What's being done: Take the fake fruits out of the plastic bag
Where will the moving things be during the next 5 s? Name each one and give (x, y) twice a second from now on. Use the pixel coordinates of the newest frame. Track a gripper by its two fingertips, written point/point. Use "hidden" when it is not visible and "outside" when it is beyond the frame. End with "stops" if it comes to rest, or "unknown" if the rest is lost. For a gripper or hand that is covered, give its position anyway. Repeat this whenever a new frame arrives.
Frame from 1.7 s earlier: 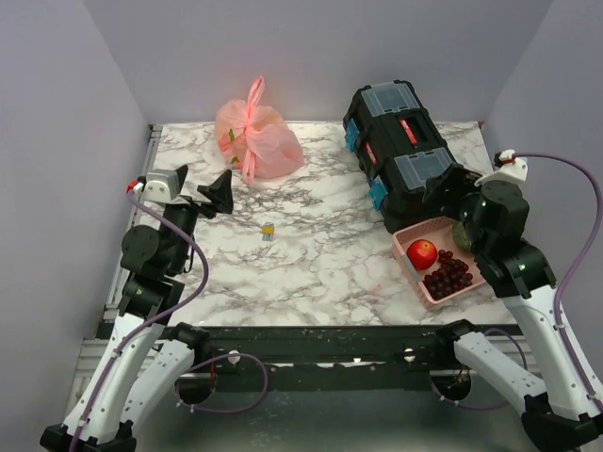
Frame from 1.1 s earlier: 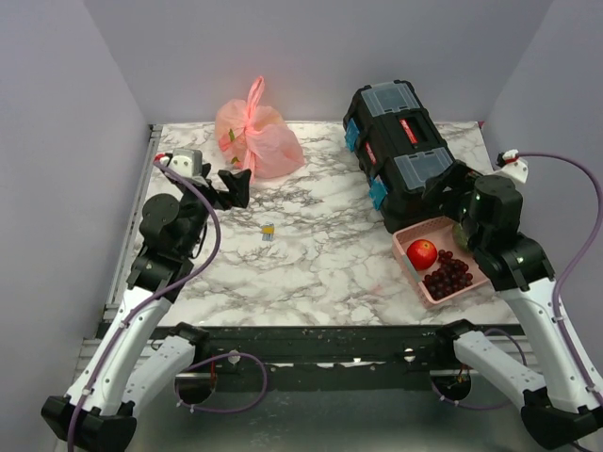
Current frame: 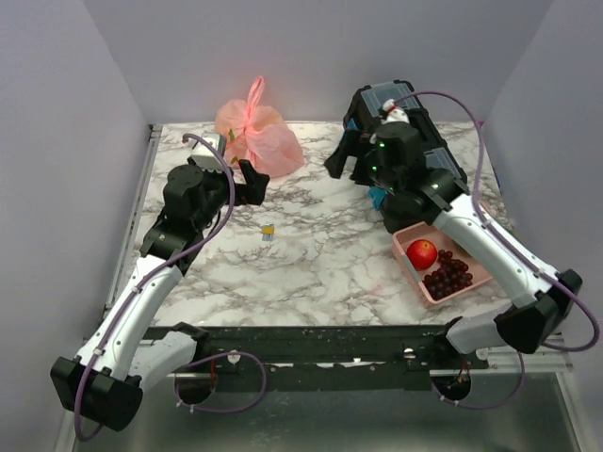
pink plastic bag with fake fruits: (257, 139) (257, 139) (256, 139) (261, 152) (278, 185) (293, 212) (308, 235) (308, 238) (303, 241) (297, 241) (292, 239)
robot's left gripper: (234, 171)/(267, 175) (223, 175)/(251, 168) (231, 176)/(256, 169) (236, 177)/(259, 171) (241, 177)/(263, 172) (270, 186)/(296, 190) (286, 211)/(306, 223) (289, 216)/(306, 226) (286, 232)/(287, 232) (276, 234)/(277, 234) (266, 233)/(267, 233)
robot's right gripper: (329, 161)/(362, 167) (287, 165)/(317, 171) (259, 158)/(285, 161) (270, 160)/(273, 161) (290, 208)/(290, 208) (324, 261)/(325, 261) (330, 266)/(330, 266) (328, 270)/(328, 270) (328, 272)/(328, 272) (332, 271)/(332, 271) (333, 264)/(336, 264)

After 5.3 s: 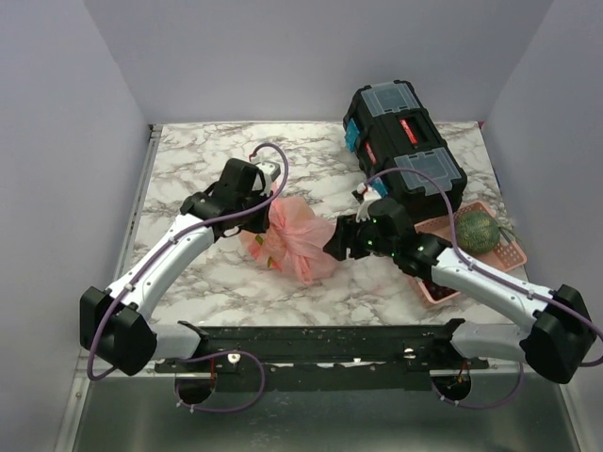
robot's left gripper: (268, 224)/(269, 224) (273, 227)/(273, 228) (274, 227)/(274, 227) (272, 226)/(272, 226) (255, 219)/(274, 224) (264, 222)/(287, 233) (274, 232)/(276, 234) (261, 217)/(261, 217) (245, 211)/(250, 212) (251, 210)/(273, 218) (254, 211)/(274, 219)
robot's right gripper: (324, 248)/(342, 243) (288, 235)/(309, 223) (282, 234)/(300, 225) (295, 233)/(298, 232) (296, 236)/(297, 236) (290, 246)/(291, 246) (287, 248)/(291, 245) (303, 236)/(306, 235) (321, 239)/(324, 238) (311, 240)/(325, 236) (290, 251)/(310, 239)

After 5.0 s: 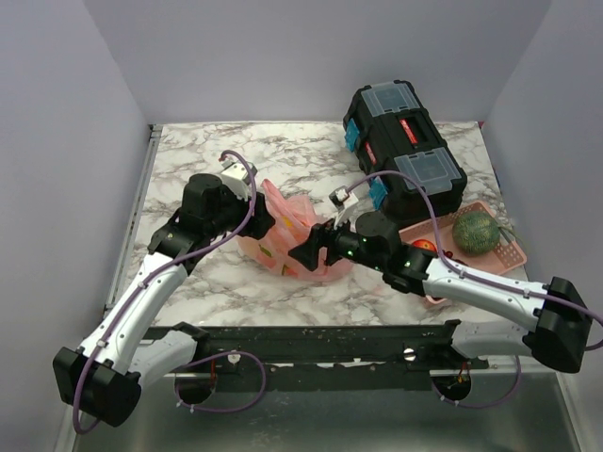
pink plastic bag with fake fruits: (290, 238) (291, 238) (296, 234) (296, 235) (299, 235) (298, 235) (298, 237) (300, 240) (299, 242) (284, 207) (260, 200)
robot's left gripper: (254, 211)/(274, 219) (255, 212)/(276, 221) (247, 218)/(272, 228) (259, 233)/(278, 227) (275, 244)/(290, 226) (283, 233)/(284, 232) (276, 237)/(276, 237) (274, 243)/(274, 243) (271, 245)/(271, 245) (244, 191)/(244, 191) (232, 185)/(233, 185)
robot's right gripper: (290, 251)/(310, 239) (290, 258)/(301, 254) (274, 250)/(275, 250) (267, 250)/(267, 250) (269, 252)/(269, 251) (271, 259)/(276, 255) (284, 234)/(302, 224) (251, 199)/(280, 187) (273, 193)/(278, 191) (306, 107)/(307, 107) (303, 114)/(310, 112)

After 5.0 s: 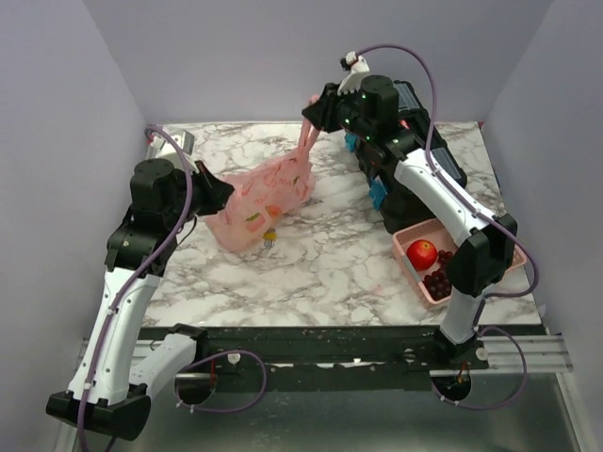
pink plastic bag with fake fruits: (260, 200) (265, 207) (265, 208) (266, 210) (266, 212) (267, 212) (277, 211) (277, 215) stops
robot's left gripper: (232, 184)/(232, 184) (254, 221)/(254, 221) (263, 227)/(263, 227) (267, 232)/(267, 232) (267, 233)/(268, 233) (264, 233)/(264, 233) (255, 231)/(256, 231) (259, 251)/(260, 251) stops
robot's right gripper: (303, 112)/(309, 111) (321, 188)/(343, 181) (320, 196)/(341, 204) (292, 172)/(314, 183) (289, 154)/(318, 168) (320, 159)/(326, 162) (339, 168)/(339, 168) (336, 187)/(336, 187) (340, 194)/(355, 191) (334, 213)/(355, 210) (283, 255)/(297, 256)

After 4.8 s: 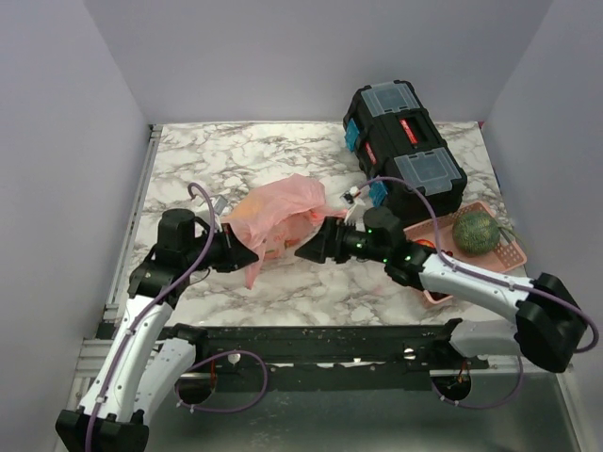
robot's left gripper: (258, 255)/(258, 255) (260, 258)/(260, 258) (235, 239)/(258, 244) (246, 196)/(271, 203) (270, 175)/(303, 196) (268, 196)/(290, 216) (274, 199)/(276, 201) (267, 192)/(283, 204) (270, 197)/(290, 214) (280, 203)/(280, 203) (269, 197)/(287, 208)
robot's right gripper: (297, 251)/(314, 250) (290, 239)/(307, 242) (303, 225)/(325, 224) (304, 226)/(326, 226) (312, 228)/(334, 228) (314, 229)/(336, 229) (315, 229)/(337, 229) (318, 223)/(346, 222) (325, 207)/(356, 210) (318, 216)/(346, 215) (326, 216)/(332, 216)

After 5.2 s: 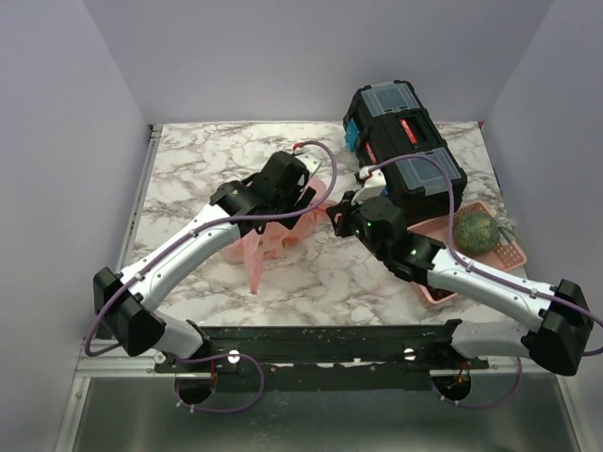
robot's left gripper: (269, 196)/(291, 212) (276, 191)/(301, 207) (283, 178)/(311, 194) (276, 184)/(308, 204) (283, 180)/(313, 198) (283, 181)/(305, 194) (262, 193)/(263, 193) (244, 197)/(245, 197) (256, 212)/(257, 212) (262, 216)/(262, 216) (263, 216)/(263, 216)
robot's right gripper: (328, 209)/(328, 209) (322, 204)/(323, 204) (319, 206)/(319, 206) (320, 206)/(320, 206) (319, 207)/(320, 207) (321, 207)/(321, 207) (321, 206)/(321, 206) (292, 165)/(310, 161) (315, 212)/(347, 208) (296, 208)/(319, 183) (273, 225)/(275, 213)

